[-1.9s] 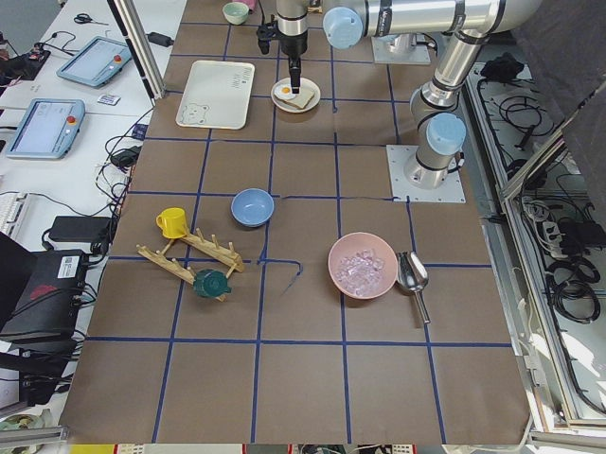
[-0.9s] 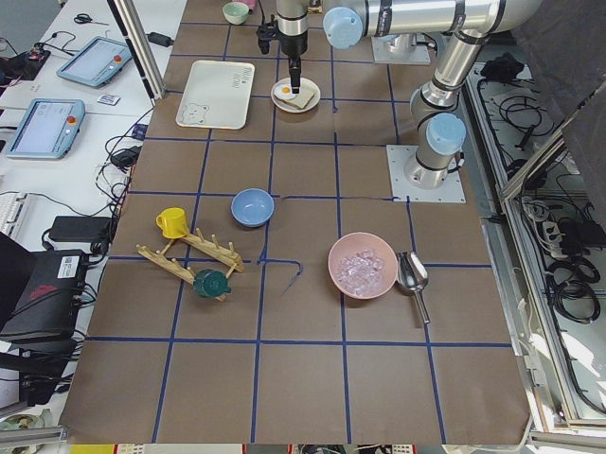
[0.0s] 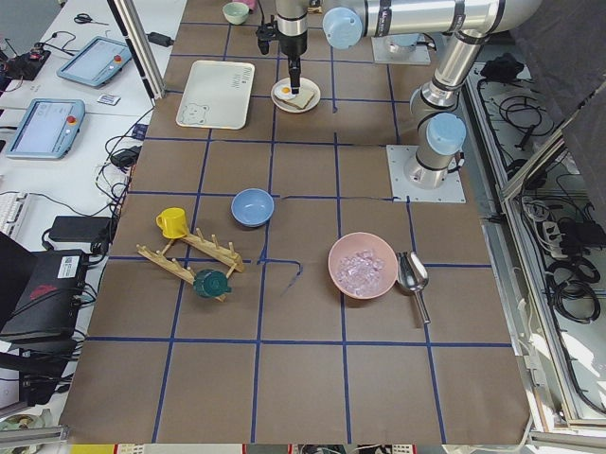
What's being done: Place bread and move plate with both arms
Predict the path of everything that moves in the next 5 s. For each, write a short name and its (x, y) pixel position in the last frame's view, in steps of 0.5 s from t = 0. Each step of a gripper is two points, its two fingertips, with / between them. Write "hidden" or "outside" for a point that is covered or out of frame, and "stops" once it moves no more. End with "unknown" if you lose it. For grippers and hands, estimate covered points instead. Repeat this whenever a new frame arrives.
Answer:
plain bread slice: hidden (304, 51) (302, 58) (299, 71) (297, 81) (294, 85) stops
robot's left gripper: (295, 94)/(294, 74) (295, 95)/(294, 74) (296, 94)/(294, 74) (296, 95)/(294, 74) (295, 95)/(294, 74) (295, 95)/(294, 75) (295, 95)/(294, 74) (295, 95)/(294, 75) (293, 98)/(291, 77) (281, 107)/(278, 87) (277, 113)/(273, 93)
robot's right gripper: outside (296, 26)/(296, 25) (303, 61)/(303, 61) (297, 75)/(297, 75) (296, 79)/(297, 77) (289, 78)/(297, 69) (274, 49)/(283, 34) outside outside stops

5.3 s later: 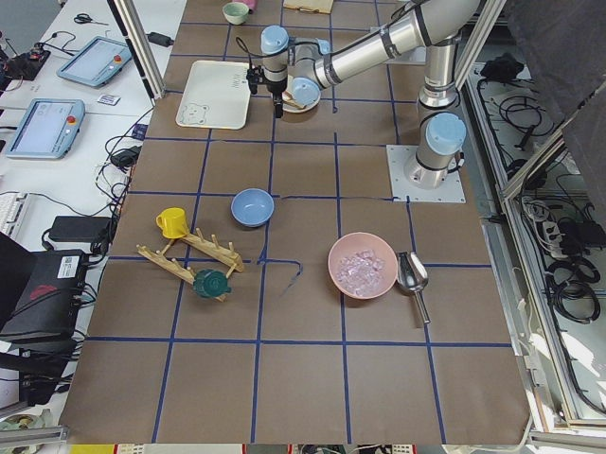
plain bread slice: (292, 89) (292, 89) (292, 89) (291, 88) (288, 85) (281, 81) (267, 80) (246, 80) (226, 81) (219, 83) (219, 84)
round cream plate: (295, 95) (295, 95) (295, 95) (295, 94) (292, 91) (285, 87) (271, 86) (250, 87) (230, 88) (224, 89) (223, 91)
bread slice with fried egg: (295, 96) (295, 96) (295, 96) (295, 95) (292, 92) (285, 88) (270, 87) (250, 88) (229, 89) (223, 90) (223, 92)
robot's left gripper: (279, 117)/(276, 98) (286, 120)/(284, 101) (291, 117)/(290, 104) (294, 117)/(294, 109) (292, 109)/(292, 108) (285, 103)/(285, 102) (270, 97)/(270, 96) (241, 94)/(241, 93) (225, 101)/(225, 100) (224, 108)/(224, 107) (225, 110)/(224, 97)

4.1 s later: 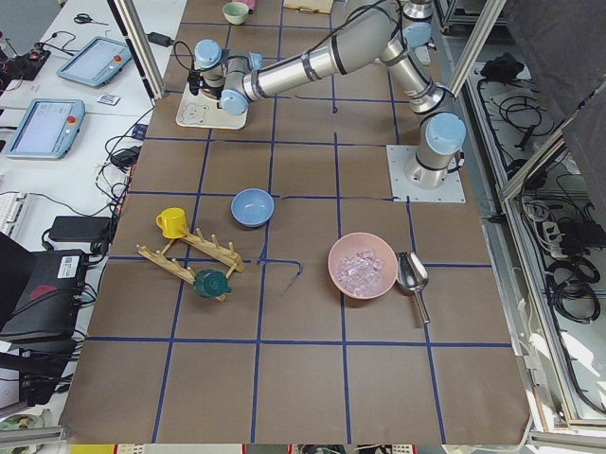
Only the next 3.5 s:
robot's left gripper: (224, 104)/(224, 103) (225, 109)/(225, 107) (226, 111)/(224, 93) (235, 107)/(232, 86) (260, 93)/(256, 73) (284, 93)/(281, 74) (292, 88)/(291, 68) (294, 87)/(293, 67)

